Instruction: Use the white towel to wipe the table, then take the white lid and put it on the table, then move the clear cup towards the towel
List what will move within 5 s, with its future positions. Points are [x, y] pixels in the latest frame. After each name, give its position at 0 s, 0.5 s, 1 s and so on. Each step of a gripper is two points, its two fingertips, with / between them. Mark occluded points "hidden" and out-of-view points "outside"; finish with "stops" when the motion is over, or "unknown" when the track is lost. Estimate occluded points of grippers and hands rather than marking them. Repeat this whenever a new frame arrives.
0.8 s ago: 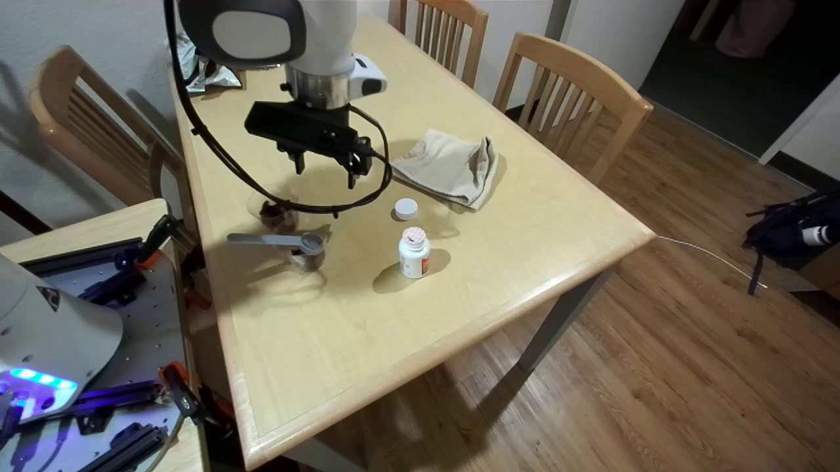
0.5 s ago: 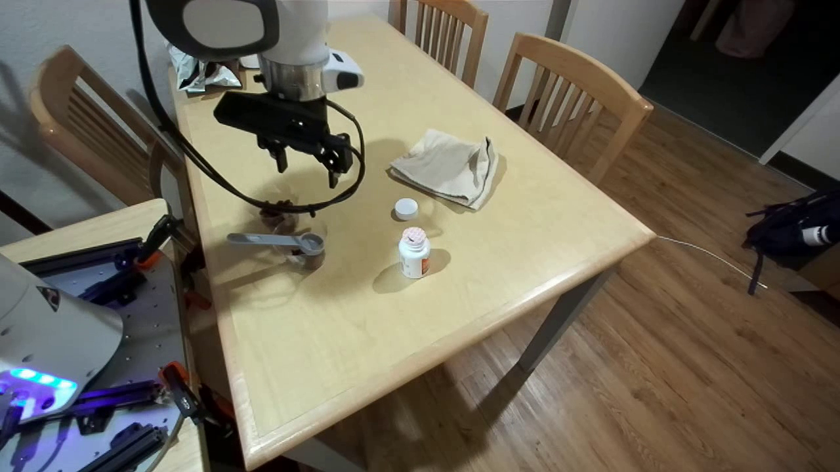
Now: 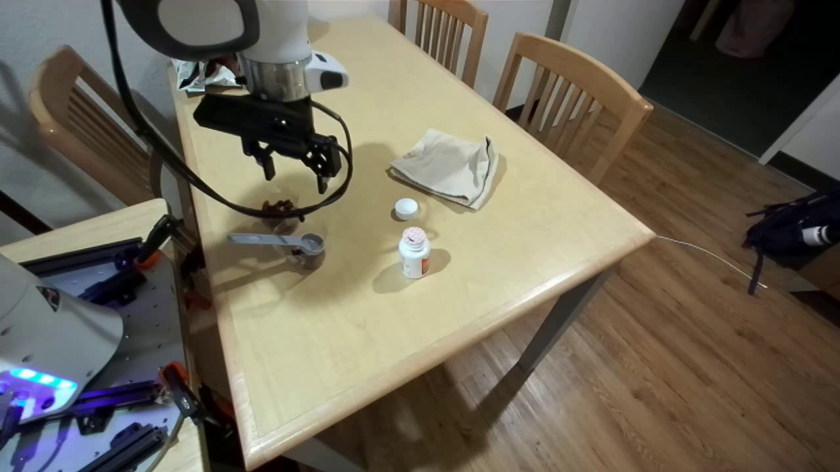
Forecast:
clear cup with dark pieces: [274, 211] [274, 211] [274, 211] [274, 211] [278, 205] [297, 192] [316, 175] [335, 159] [348, 151] [353, 149] [354, 149]
gripper: [321, 191]/[274, 179] [331, 191]/[281, 184] [322, 198]/[274, 190] [309, 204]/[283, 200] [300, 201]/[299, 201] [318, 190]/[318, 190] [346, 168]/[346, 169] [356, 149]/[356, 149] [365, 140]/[365, 141] [373, 138]/[368, 139] [385, 129]/[361, 134]

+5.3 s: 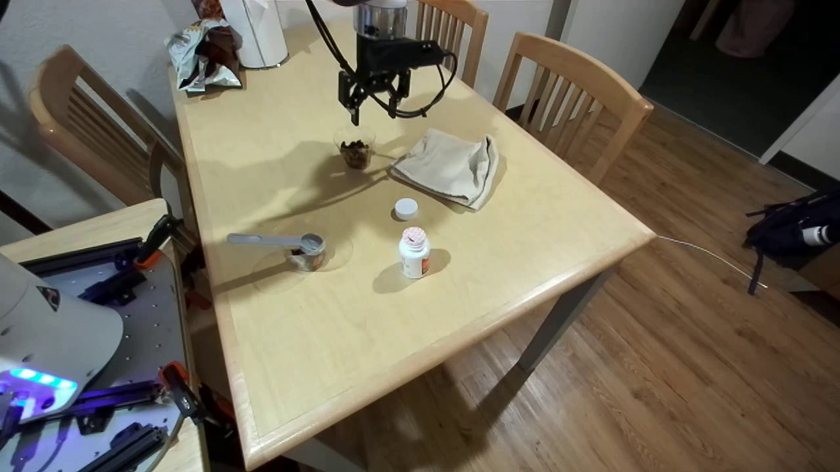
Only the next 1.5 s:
gripper: [390, 118]/[357, 125] [394, 96]/[354, 102] [394, 90]/[346, 92] [378, 117]/[328, 111]

